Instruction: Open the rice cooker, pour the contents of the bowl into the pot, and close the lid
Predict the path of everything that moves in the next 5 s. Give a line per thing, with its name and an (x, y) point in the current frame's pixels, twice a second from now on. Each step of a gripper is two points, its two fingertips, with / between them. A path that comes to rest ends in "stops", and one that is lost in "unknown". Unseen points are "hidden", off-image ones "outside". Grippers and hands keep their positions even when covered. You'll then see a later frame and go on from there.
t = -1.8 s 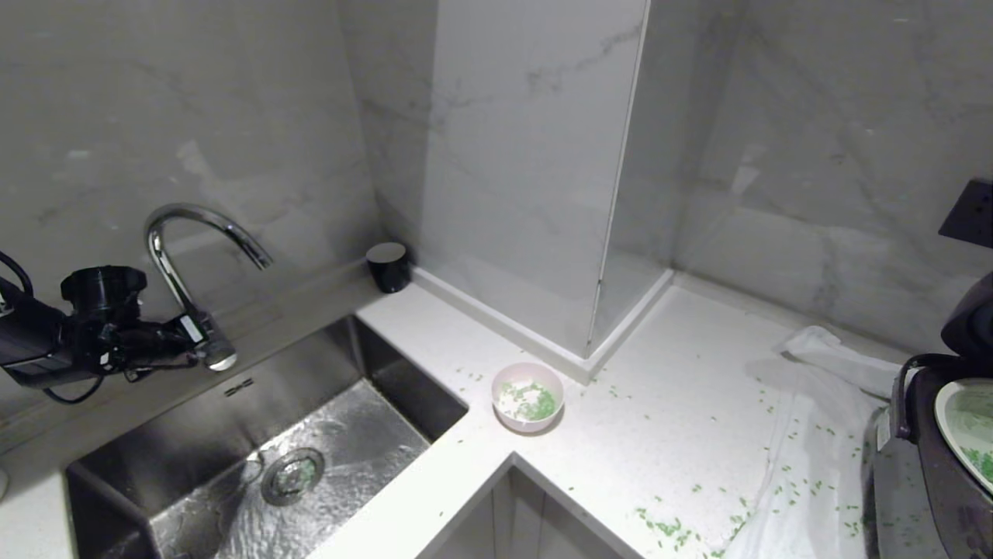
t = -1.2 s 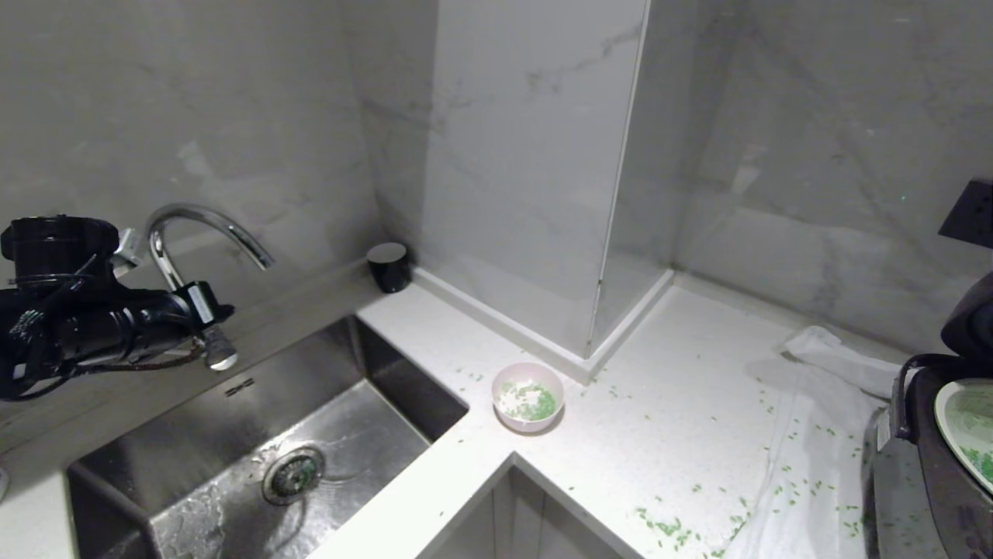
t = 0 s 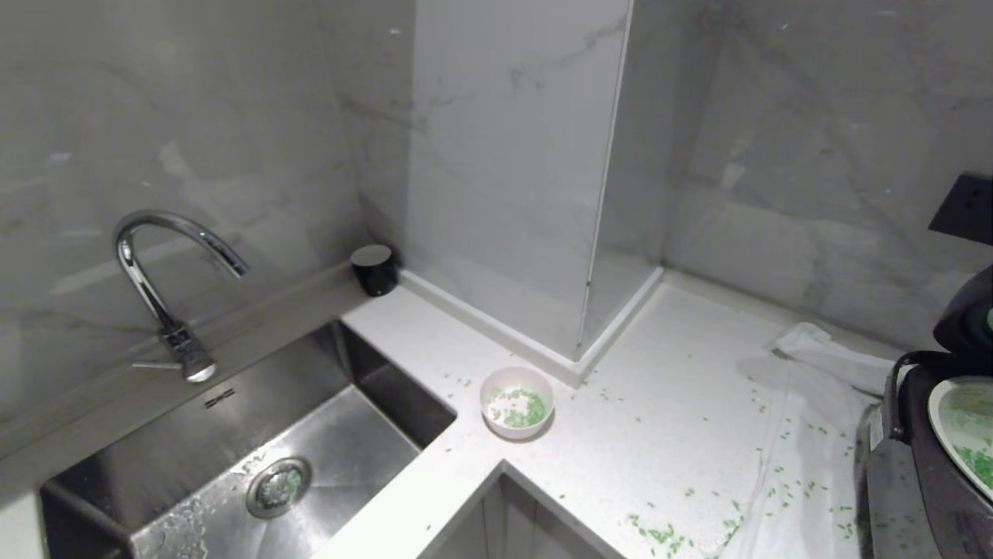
chrome faucet handle: (180, 368) (160, 382) (154, 388) stops
robot's left gripper: outside outside (107, 407)/(111, 407) (143, 406)/(146, 406) (15, 412)/(20, 411) outside outside outside outside outside outside

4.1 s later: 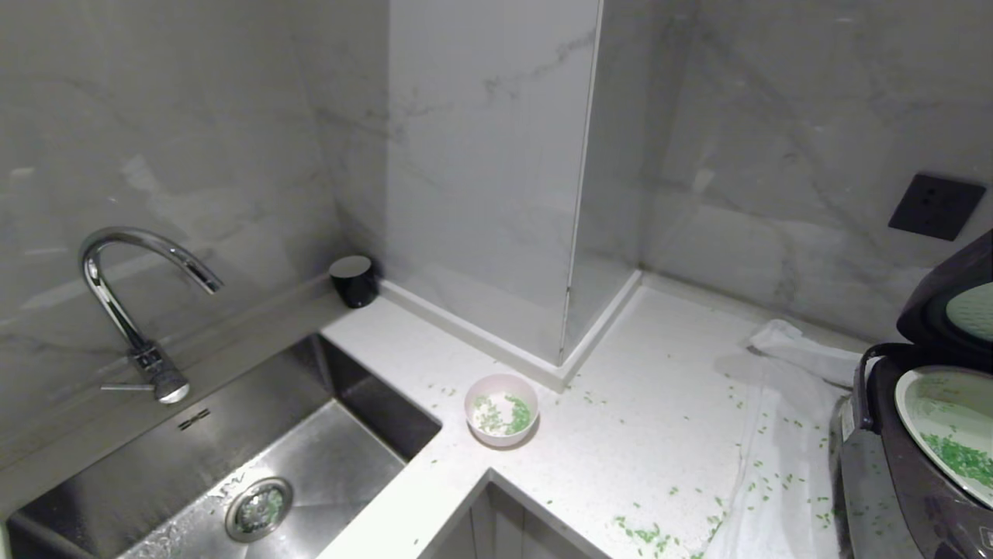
pink bowl: (501, 411) (501, 411) (501, 411) (486, 405) (461, 394) (435, 383) (323, 411) (178, 457) (151, 477) (56, 525) (50, 527)
chrome faucet handle: (154, 388) (154, 388) (154, 388) (137, 390) (109, 392) (81, 395) hidden hidden hidden hidden hidden

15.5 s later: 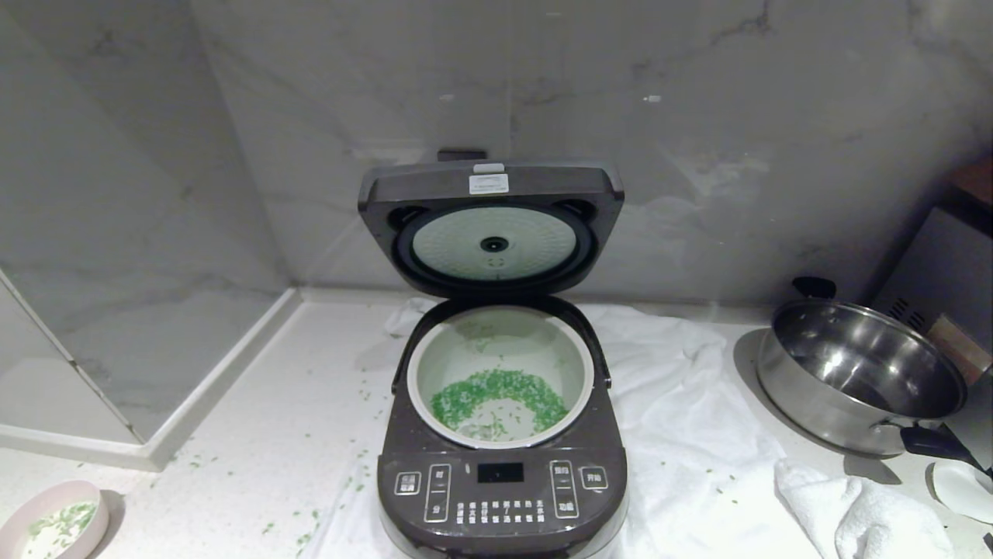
robot's left gripper: outside outside outside outside outside (38, 511)/(42, 511) (2, 513)/(7, 512) outside outside outside/(34, 528) outside/(60, 539)

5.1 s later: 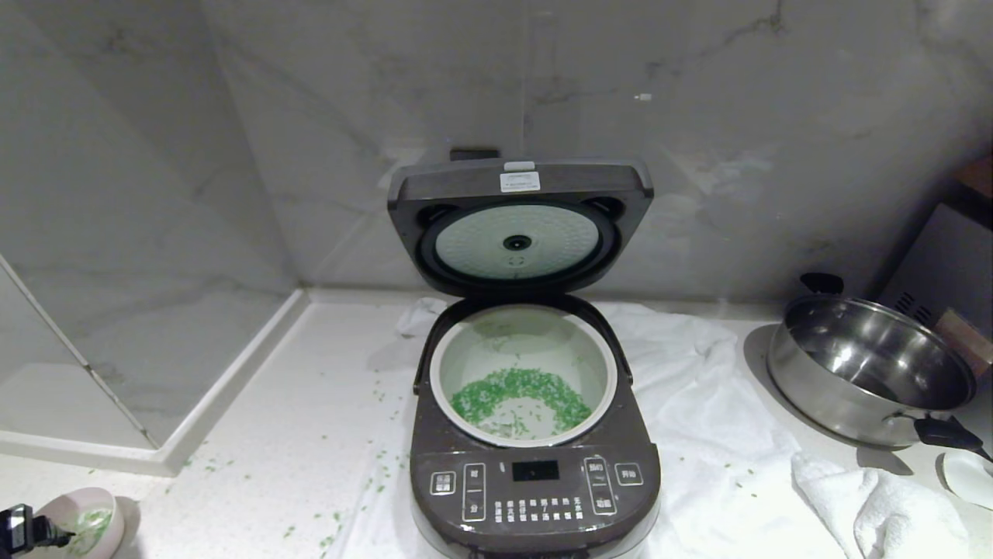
pink bowl: (68, 531) (70, 530) (71, 529) (70, 528) (71, 519) (82, 512) (100, 521) (121, 533) (156, 535) (208, 527) (242, 516)
robot's left gripper: outside/(62, 542) outside/(90, 549) outside/(75, 557) outside/(67, 552) (35, 549)/(46, 544) (56, 557)/(66, 554) outside/(84, 557) (97, 556)/(101, 554) (134, 555)/(138, 553) (192, 543)/(195, 541) (221, 528)/(225, 527)

